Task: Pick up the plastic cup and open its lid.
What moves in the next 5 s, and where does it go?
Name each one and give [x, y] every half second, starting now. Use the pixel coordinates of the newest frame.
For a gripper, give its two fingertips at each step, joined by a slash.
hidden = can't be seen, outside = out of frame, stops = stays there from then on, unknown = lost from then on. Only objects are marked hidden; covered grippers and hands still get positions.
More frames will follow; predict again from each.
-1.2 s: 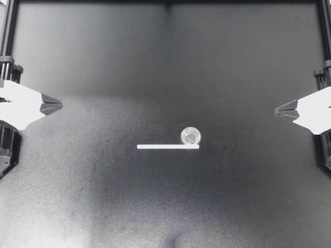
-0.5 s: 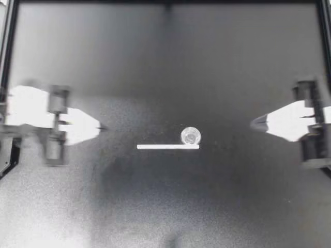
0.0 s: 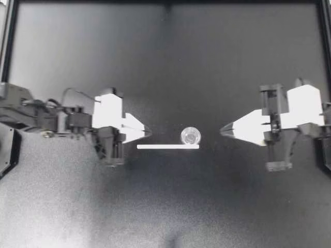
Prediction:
clear plastic cup with lid: [191, 136] [191, 136] [191, 136] [191, 136] [191, 136] [190, 136] [189, 136] [188, 135] [187, 127] [176, 116] [177, 117]
robot's left gripper: [144, 134]/[144, 134] [155, 130]/[155, 140] [169, 128]/[169, 153] [177, 126]/[178, 151] [182, 127]/[182, 151] [183, 126]/[184, 151] [186, 132]/[186, 150] [187, 136]/[187, 148] [184, 126]/[184, 139] [174, 117]/[173, 132] [174, 118]/[173, 132]
robot's right gripper: [226, 131]/[226, 131] [206, 136]/[206, 136] [200, 134]/[200, 134] [198, 134]/[198, 134] [199, 134]/[199, 134] [202, 135]/[202, 135] [197, 136]/[197, 136] [201, 132]/[201, 132] [221, 115]/[221, 115] [209, 127]/[209, 102] [192, 131]/[190, 109]

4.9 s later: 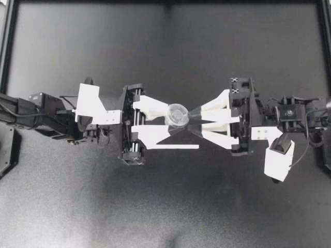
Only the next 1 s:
robot's left gripper: [174, 118]/[173, 133] [174, 117]/[173, 132] [175, 125]/[174, 138]
robot's right gripper: [193, 133]/[190, 111] [191, 125]/[191, 103] [200, 114]/[205, 89]

